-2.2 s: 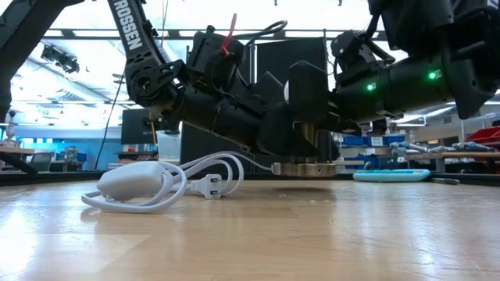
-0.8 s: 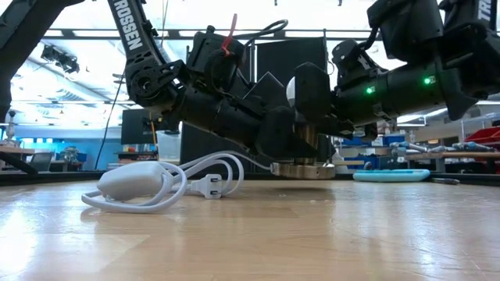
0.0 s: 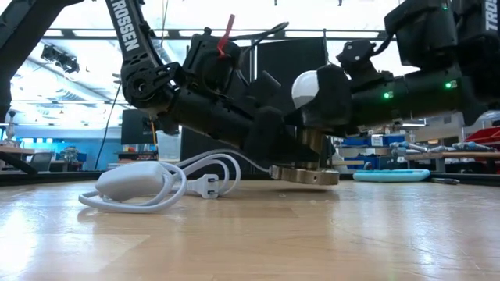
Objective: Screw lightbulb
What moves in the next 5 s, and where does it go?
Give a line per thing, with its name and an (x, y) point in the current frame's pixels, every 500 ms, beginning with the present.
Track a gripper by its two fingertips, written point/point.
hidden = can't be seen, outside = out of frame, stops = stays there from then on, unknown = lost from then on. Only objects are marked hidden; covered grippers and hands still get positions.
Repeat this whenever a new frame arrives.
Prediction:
white lightbulb: (311, 98) (301, 96) (304, 89) (302, 89) (297, 94) (292, 98) (295, 99) (303, 99) (303, 98) (303, 95) (304, 91)
metal lamp base with white cord: (307, 162) (309, 162) (311, 153) (309, 151) (304, 154) (298, 157) (298, 156) (300, 156) (300, 155) (303, 155) (307, 154)
robot's left gripper: (311, 154)/(317, 156) (314, 150)/(320, 152) (316, 143)/(322, 143) (312, 145)/(319, 146) (300, 148)/(311, 149) (298, 151)/(309, 152) (299, 151)/(309, 151) (302, 151)/(312, 151) (303, 150)/(313, 150) (305, 150)/(314, 150) (310, 152)/(317, 153)
robot's right gripper: (285, 119)/(294, 123) (275, 117)/(277, 121) (285, 109)/(280, 114) (292, 109)/(291, 118) (290, 104)/(301, 114) (277, 112)/(293, 118) (284, 117)/(299, 119) (291, 117)/(305, 121) (290, 117)/(304, 121) (290, 117)/(300, 119) (286, 118)/(293, 120)

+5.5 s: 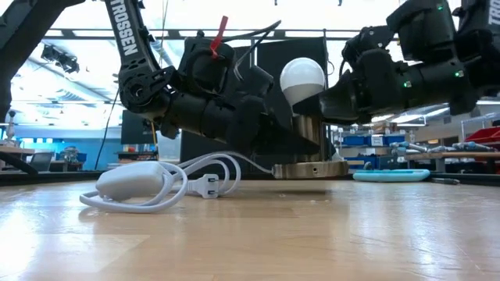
white lightbulb: (304, 87) (301, 84) (299, 80) (296, 82) (295, 90) (291, 94) (288, 98) (289, 96) (293, 95) (295, 93) (295, 87)
metal lamp base with white cord: (310, 153) (311, 148) (313, 143) (311, 143) (304, 150) (298, 153) (292, 156) (292, 155) (293, 154) (296, 153) (303, 151)
robot's left gripper: (317, 146)/(319, 146) (322, 133)/(319, 130) (322, 134)/(321, 130) (317, 139)/(322, 136) (305, 145)/(315, 144) (292, 150)/(305, 151) (290, 150)/(303, 151) (292, 148)/(305, 149) (294, 147)/(307, 148) (296, 148)/(308, 150) (309, 151)/(317, 152)
robot's right gripper: (293, 109)/(294, 113) (304, 93)/(292, 99) (300, 92)/(286, 105) (298, 99)/(299, 108) (305, 98)/(315, 109) (287, 104)/(306, 114) (279, 110)/(299, 119) (275, 113)/(294, 120) (277, 116)/(288, 119) (276, 117)/(286, 120) (280, 115)/(286, 120)

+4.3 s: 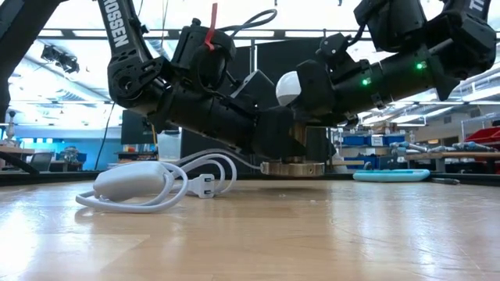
white lightbulb: (295, 96) (295, 89) (295, 83) (295, 65) (296, 74) (294, 93) (301, 97) (301, 96) (302, 98) (303, 87) (303, 77)
metal lamp base with white cord: (293, 155) (300, 152) (308, 149) (310, 133) (310, 140) (302, 155) (300, 158) (300, 156) (302, 158) (306, 151) (311, 143)
robot's left gripper: (296, 147)/(308, 149) (302, 151)/(312, 153) (318, 142)/(320, 141) (324, 123)/(321, 119) (321, 134)/(322, 130) (308, 148)/(316, 147) (304, 152)/(316, 154) (303, 151)/(316, 153) (308, 154)/(319, 156) (320, 153)/(326, 153) (331, 129)/(324, 124)
robot's right gripper: (277, 116)/(287, 120) (280, 117)/(287, 121) (278, 104)/(280, 110) (289, 77)/(279, 87) (284, 88)/(274, 104) (282, 102)/(290, 112) (278, 107)/(292, 116) (283, 112)/(294, 117) (284, 114)/(293, 118) (287, 106)/(290, 112) (295, 70)/(284, 80)

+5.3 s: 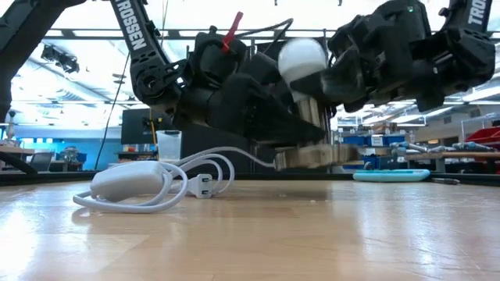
white lightbulb: (303, 70) (303, 96) (297, 106) (293, 106) (294, 105) (295, 103) (295, 100) (295, 100) (298, 102) (300, 100) (303, 84)
metal lamp base with white cord: (314, 139) (304, 160) (296, 165) (293, 162) (295, 162) (296, 160) (297, 157) (298, 158) (299, 159) (302, 160) (308, 153)
robot's left gripper: (328, 138)/(324, 134) (308, 164)/(316, 165) (299, 161)/(311, 161) (295, 158)/(308, 157) (299, 159)/(312, 158) (299, 153)/(312, 152) (299, 154)/(312, 152) (299, 154)/(312, 153) (299, 155)/(312, 154) (308, 158)/(318, 158) (321, 157)/(322, 155)
robot's right gripper: (289, 84)/(280, 94) (282, 116)/(287, 124) (287, 117)/(296, 122) (290, 119)/(300, 124) (289, 123)/(300, 129) (285, 118)/(299, 125) (277, 115)/(292, 122) (276, 113)/(290, 118) (278, 114)/(288, 117) (284, 117)/(290, 122) (290, 107)/(287, 114)

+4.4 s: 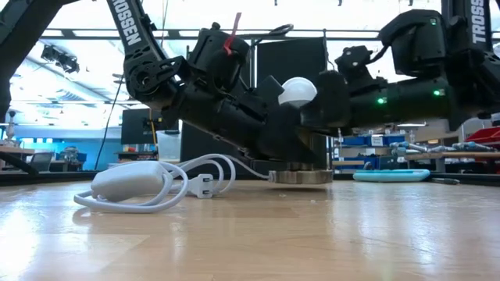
white lightbulb: (299, 103) (303, 87) (304, 85) (304, 92) (305, 99) (301, 105) (296, 110) (297, 110) (299, 108) stops
metal lamp base with white cord: (301, 161) (307, 155) (309, 154) (308, 157) (306, 160) (301, 164) (295, 168) (294, 169) (297, 169) stops
robot's left gripper: (304, 158)/(316, 157) (318, 161)/(322, 160) (325, 145)/(319, 140) (323, 151)/(323, 147) (313, 160)/(320, 158) (304, 162)/(314, 161) (298, 165)/(309, 165) (300, 165)/(311, 165) (302, 165)/(312, 166) (305, 162)/(315, 163) (306, 162)/(316, 163)
robot's right gripper: (282, 118)/(290, 122) (289, 114)/(289, 120) (291, 89)/(280, 98) (294, 100)/(285, 114) (301, 108)/(305, 115) (304, 113)/(309, 121) (295, 125)/(308, 131) (298, 128)/(313, 131) (314, 126)/(325, 130) (296, 121)/(306, 125) (325, 134)/(337, 138)

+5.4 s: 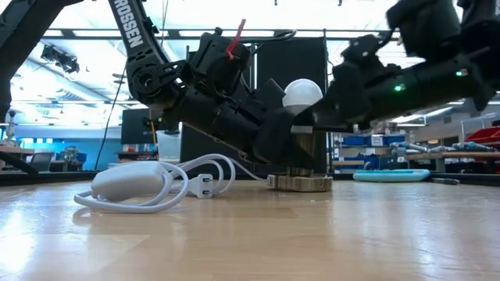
robot's right gripper: (295, 120)/(304, 124) (319, 137)/(330, 140) (311, 113)/(321, 119) (303, 119)/(311, 124) (303, 126)/(314, 129) (320, 135)/(333, 134) (310, 125)/(319, 128) (305, 121)/(315, 124) (327, 126)/(342, 127) (304, 113)/(313, 119) (312, 118)/(324, 120)

